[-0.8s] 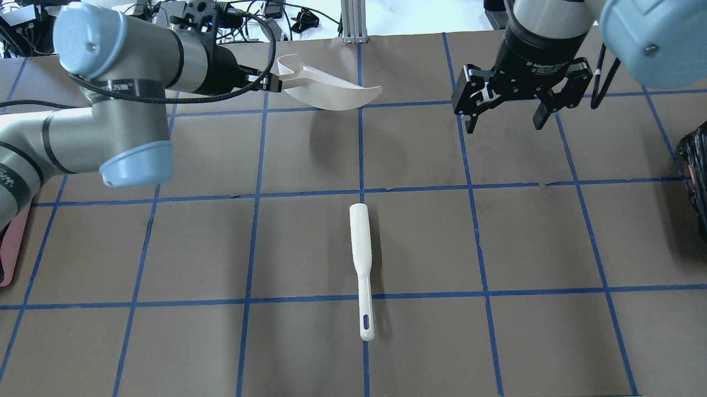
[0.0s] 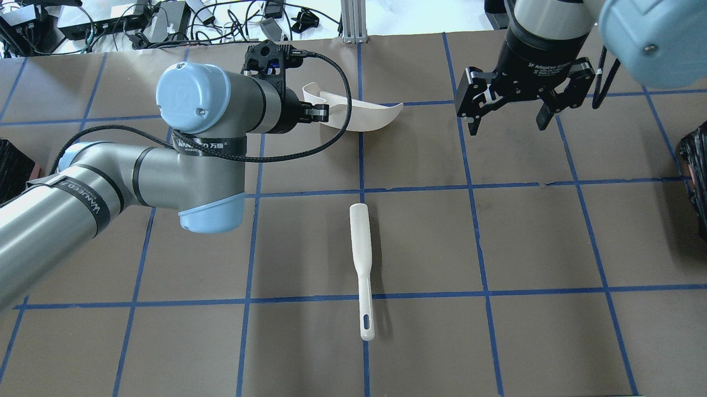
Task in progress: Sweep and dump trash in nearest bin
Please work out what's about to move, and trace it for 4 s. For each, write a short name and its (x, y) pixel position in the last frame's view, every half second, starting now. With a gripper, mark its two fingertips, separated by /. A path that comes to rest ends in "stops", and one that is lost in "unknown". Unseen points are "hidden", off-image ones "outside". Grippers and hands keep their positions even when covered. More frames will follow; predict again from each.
white dustpan: (356, 112) (360, 119) (365, 125) (365, 129) (364, 132) stops
robot's left gripper: (308, 116)/(323, 116) (314, 124)/(329, 123) (331, 137)/(347, 136) (334, 154)/(356, 150) (309, 158)/(355, 151) (244, 137)/(295, 142) (151, 131)/(207, 135) (113, 132)/(171, 132) (119, 132)/(176, 131)

